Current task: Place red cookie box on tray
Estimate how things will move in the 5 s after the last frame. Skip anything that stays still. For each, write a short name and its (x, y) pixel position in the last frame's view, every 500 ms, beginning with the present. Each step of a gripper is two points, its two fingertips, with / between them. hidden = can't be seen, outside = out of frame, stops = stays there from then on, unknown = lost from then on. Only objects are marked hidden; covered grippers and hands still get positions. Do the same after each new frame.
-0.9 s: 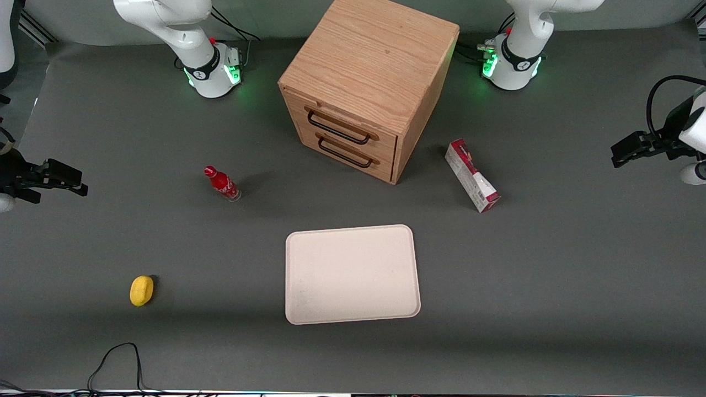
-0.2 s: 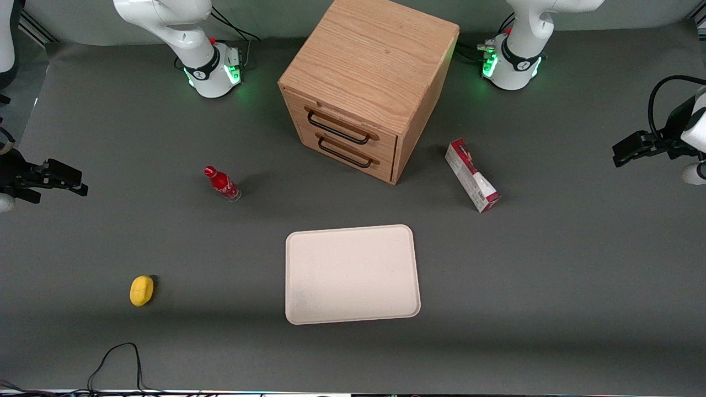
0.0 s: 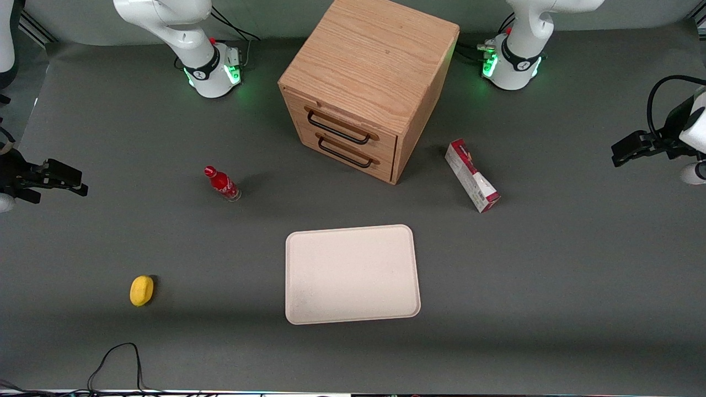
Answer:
red and white cookie box: (472, 175) (472, 175) (472, 175) (472, 175) (472, 175) (472, 175) (472, 175) (472, 175) (483, 170) (495, 164) (528, 154)
gripper: (616, 163)/(666, 155) (600, 153)/(647, 148) (590, 145)/(638, 141) (514, 130)/(557, 119) (493, 132)/(532, 120) (468, 158)/(499, 146) (460, 176)/(486, 165) (457, 185)/(479, 175) (466, 182)/(470, 181) (477, 180)/(479, 179) (523, 155)/(526, 154)

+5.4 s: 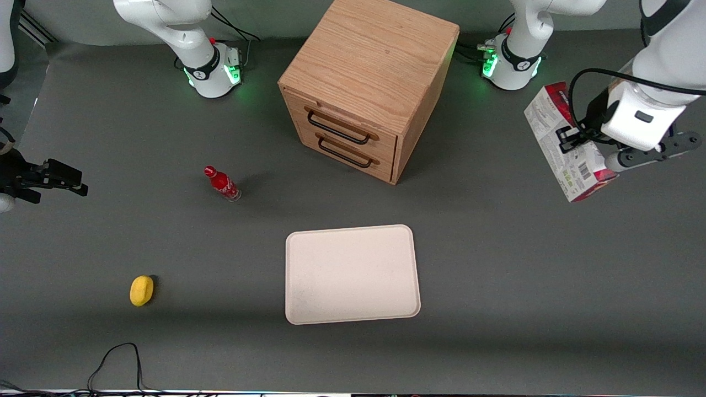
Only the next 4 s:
red and white cookie box: (570, 142) (521, 187) (435, 248) (414, 257) (401, 263) stops
gripper: (563, 150)/(566, 149) (525, 193)/(528, 192) (436, 253)/(439, 253) (405, 262)/(408, 261) (400, 266)/(402, 266) (396, 268)/(404, 267) (385, 270)/(416, 265) (394, 264)/(427, 260) (454, 238)/(494, 235)

